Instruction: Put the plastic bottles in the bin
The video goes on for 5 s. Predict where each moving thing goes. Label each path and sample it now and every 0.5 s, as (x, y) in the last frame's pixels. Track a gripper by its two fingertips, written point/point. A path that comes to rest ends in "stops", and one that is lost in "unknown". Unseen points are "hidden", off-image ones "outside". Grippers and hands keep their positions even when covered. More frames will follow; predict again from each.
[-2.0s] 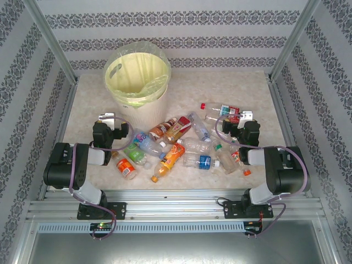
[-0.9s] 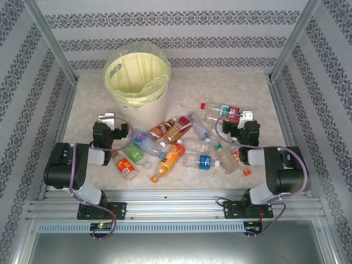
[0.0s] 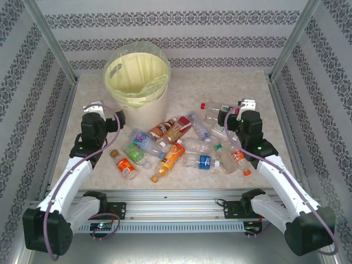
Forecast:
clear bottle with orange cap and red-orange label: (239, 158) (239, 158) (239, 158) (239, 158) (239, 157) (244, 157) (245, 157) (246, 157) (247, 157) (246, 153) (243, 151)
robot's left gripper: (98, 115)/(119, 112) (132, 129)/(149, 130) (139, 133)/(153, 142) (138, 133)/(152, 141) (136, 132)/(151, 140) (136, 131)/(151, 140) (135, 131)/(151, 139) (134, 131)/(150, 139) (134, 131)/(150, 139) (133, 131)/(149, 138) (138, 136)/(153, 137)
robot's right gripper: (224, 111)/(245, 112) (231, 134)/(252, 140) (233, 146)/(249, 153) (235, 149)/(251, 157) (232, 150)/(248, 158) (241, 148)/(256, 157) (241, 147)/(257, 157) (239, 151)/(254, 160) (241, 147)/(254, 153) (244, 145)/(254, 150) (239, 135)/(248, 139)

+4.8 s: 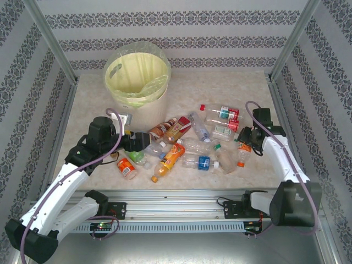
clear bottle with orange cap and red-orange label: (244, 148) (242, 155) (246, 156) (246, 156) (246, 156) (246, 154) (240, 149) (216, 139) (203, 135) (198, 135) (197, 134)
clear bottle with blue label and white cap: (200, 162) (197, 170) stops
robot's left gripper: (134, 133)/(150, 136) (145, 137)/(160, 138) (156, 146)/(171, 149) (164, 159)/(179, 166) (166, 158)/(181, 165) (167, 156)/(182, 163) (170, 152)/(185, 159) (184, 144)/(198, 151) (193, 139)/(204, 146) (195, 139)/(203, 143) (196, 139)/(202, 141)
robot's right gripper: (243, 138)/(253, 143) (236, 132)/(245, 136) (237, 140)/(251, 146) (244, 144)/(257, 151) (241, 146)/(254, 152) (242, 146)/(253, 152) (238, 136)/(250, 141) (210, 125)/(219, 129) (193, 120)/(201, 124) (190, 121)/(198, 125) (190, 120)/(202, 126)

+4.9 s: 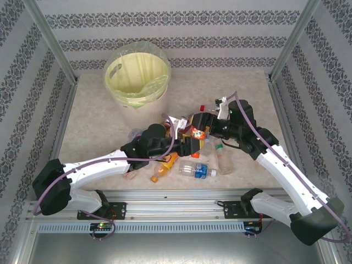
clear bottle with orange cap and red-orange label: (198, 135) (191, 127) (151, 84) (138, 66) (140, 68) (142, 75) hidden hidden hidden hidden hidden
robot's left gripper: (196, 139)/(203, 142) (190, 130)/(197, 133) (150, 90)/(159, 91) (135, 73)/(146, 74) (135, 66)/(147, 66) (137, 83)/(147, 84) (138, 96)/(151, 97) (135, 94)/(153, 96) (127, 79)/(148, 80) (124, 96)/(144, 98) (148, 130)/(164, 137)
robot's right gripper: (191, 121)/(201, 125) (197, 111)/(208, 118) (210, 107)/(224, 112) (215, 105)/(230, 111) (209, 119)/(223, 123) (206, 128)/(220, 129) (204, 129)/(218, 131) (206, 133)/(222, 135) (216, 140)/(232, 142) (219, 148)/(235, 151) (220, 149)/(236, 153)

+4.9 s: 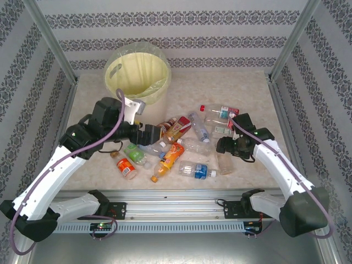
clear bottle with green neck band: (223, 157) (223, 157) (223, 157) (222, 156) (220, 151) (218, 146) (207, 142) (207, 141) (206, 138) (189, 109) (156, 64)
robot's left gripper: (143, 125)/(161, 132) (166, 142)/(180, 150) (174, 141)/(188, 148) (175, 141)/(189, 148) (175, 141)/(189, 147) (184, 142)/(199, 148) (198, 146)/(212, 152) (201, 147)/(209, 150) (198, 145)/(206, 148) (184, 117)/(192, 119) (151, 75)/(161, 75)
robot's right gripper: (221, 149)/(236, 153) (217, 146)/(232, 148) (215, 145)/(227, 146) (215, 146)/(225, 146) (219, 140)/(226, 140) (214, 129)/(221, 130) (204, 124)/(210, 126) (204, 122)/(211, 125) (201, 119)/(215, 125) (214, 121)/(226, 122) (213, 124)/(225, 123)

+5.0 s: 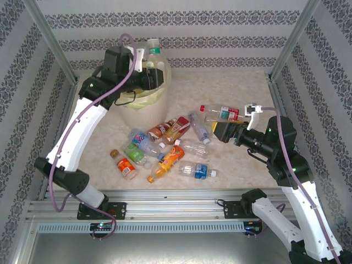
clear bottle with green neck band: (156, 64) (139, 65) (141, 76) (142, 82) hidden hidden hidden hidden hidden hidden hidden
robot's left gripper: (152, 76)/(162, 76) (136, 76)/(146, 76) (136, 88)/(147, 89) (134, 92)/(150, 93) (131, 85)/(151, 87) (121, 74)/(143, 75) (120, 106)/(139, 111) (138, 132)/(151, 137) (151, 135)/(162, 142) (163, 141)/(175, 149) (169, 143)/(182, 151)
robot's right gripper: (213, 123)/(225, 123) (212, 125)/(225, 125) (211, 127)/(224, 128) (209, 127)/(222, 128) (210, 130)/(224, 132) (210, 142)/(225, 146) (207, 157)/(223, 163) (203, 169)/(219, 178) (200, 166)/(213, 180) (201, 160)/(210, 172) (207, 157)/(213, 167)

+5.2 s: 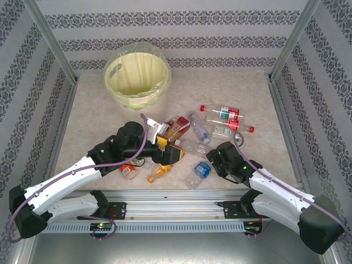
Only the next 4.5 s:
clear bottle with blue label and white cap: (200, 173) (200, 173) (198, 168) (192, 155) (190, 152) (187, 139) (174, 104) (148, 63) hidden hidden
robot's left gripper: (170, 143)/(183, 152) (171, 144)/(184, 153) (174, 150)/(186, 159) (179, 156)/(192, 165) (183, 157)/(193, 163) (184, 151)/(192, 155) (173, 109)/(183, 112) (141, 73)/(153, 73) (141, 80)/(153, 82) (141, 87)/(155, 89)
robot's right gripper: (209, 156)/(214, 165) (207, 160)/(213, 167) (209, 158)/(212, 162) (200, 138)/(203, 142) (193, 136)/(196, 138) (192, 132)/(201, 137) (202, 127)/(214, 125) (206, 132)/(221, 128) (208, 135)/(223, 131) (209, 136)/(225, 133)

